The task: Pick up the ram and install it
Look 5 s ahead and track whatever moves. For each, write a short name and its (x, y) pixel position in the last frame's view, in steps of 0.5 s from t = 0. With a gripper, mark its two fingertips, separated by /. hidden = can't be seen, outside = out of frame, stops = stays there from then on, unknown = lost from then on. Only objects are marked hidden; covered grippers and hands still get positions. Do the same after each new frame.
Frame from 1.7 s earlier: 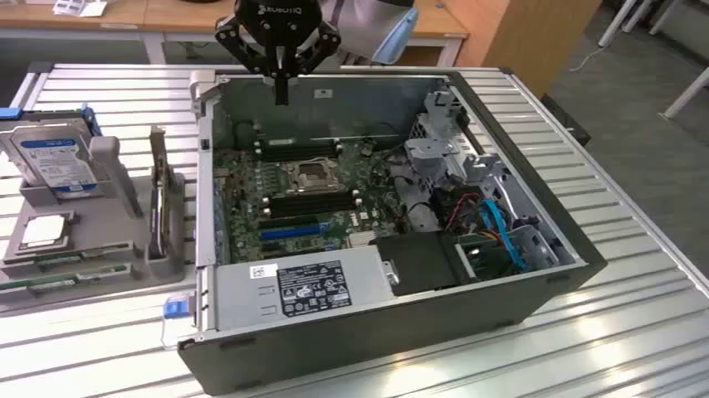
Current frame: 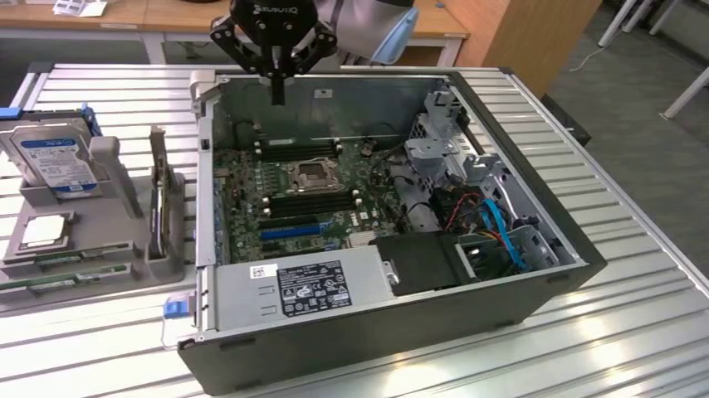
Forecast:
black two-finger gripper: (275, 104)/(281, 104) (255, 104)/(262, 104) (235, 105)/(242, 105) (215, 106)/(222, 106) (195, 106)/(203, 106) (173, 107)/(181, 107) (150, 108)/(158, 107) (127, 109)/(135, 108) (103, 109)/(112, 108) (82, 110)/(91, 109) (61, 110)/(71, 109)

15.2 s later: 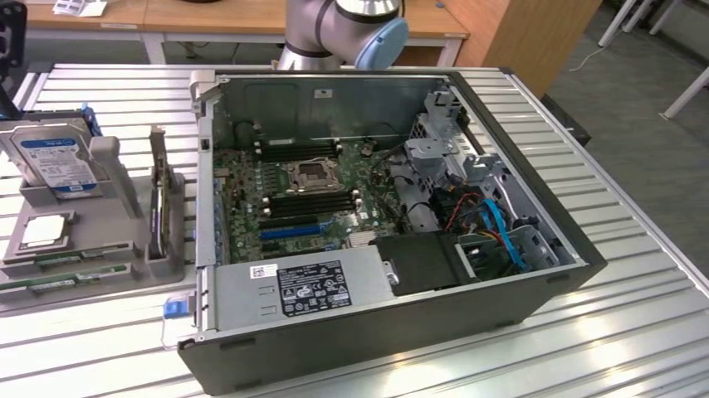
black two-finger gripper: (10, 117)/(17, 118) (9, 117)/(15, 119) (8, 117)/(13, 119) (7, 117)/(11, 119) (6, 117)/(10, 119) (5, 117)/(9, 119) (4, 117)/(7, 120) (3, 118)/(5, 120) (4, 124)/(4, 127) (4, 130)/(4, 133) (3, 130)/(3, 134)

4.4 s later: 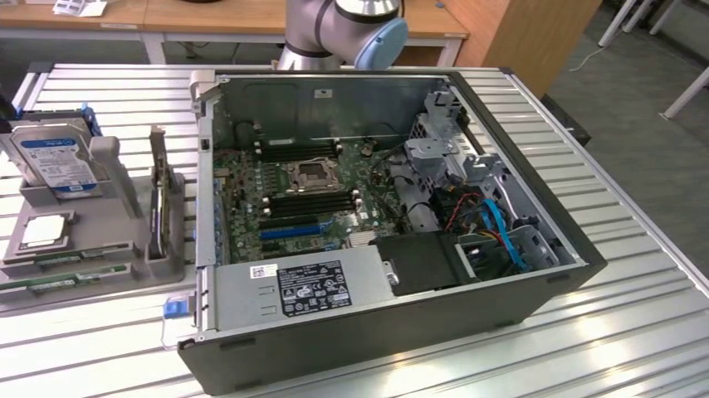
black two-finger gripper: (4, 129)/(4, 133) (4, 130)/(3, 133) (3, 131)/(2, 134) (2, 132)/(1, 135) (1, 133)/(0, 136) (2, 145)/(0, 148) (2, 156)/(1, 160) (3, 167)/(2, 170) (6, 174)/(5, 178) (9, 181)/(8, 186) (12, 188)/(11, 192)

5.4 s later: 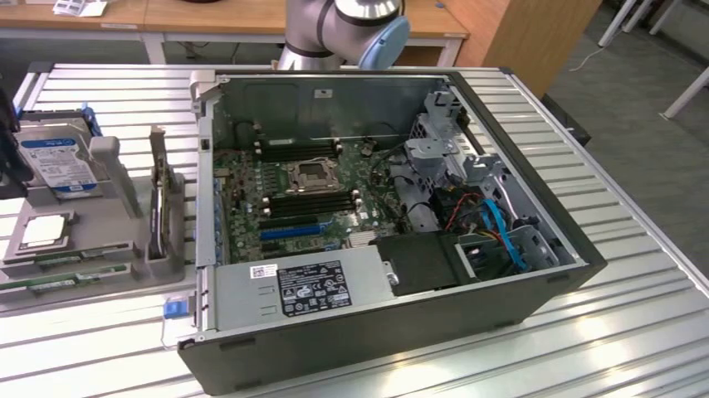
black two-finger gripper: (14, 193)/(13, 198) (18, 200)/(17, 204) (21, 206)/(20, 210) (25, 211)/(24, 215) (29, 216)/(27, 220) (32, 221)/(31, 226) (36, 226)/(34, 231) (39, 230)/(38, 235) (42, 234)/(41, 239) (45, 239)/(44, 243) (47, 241)/(45, 245)

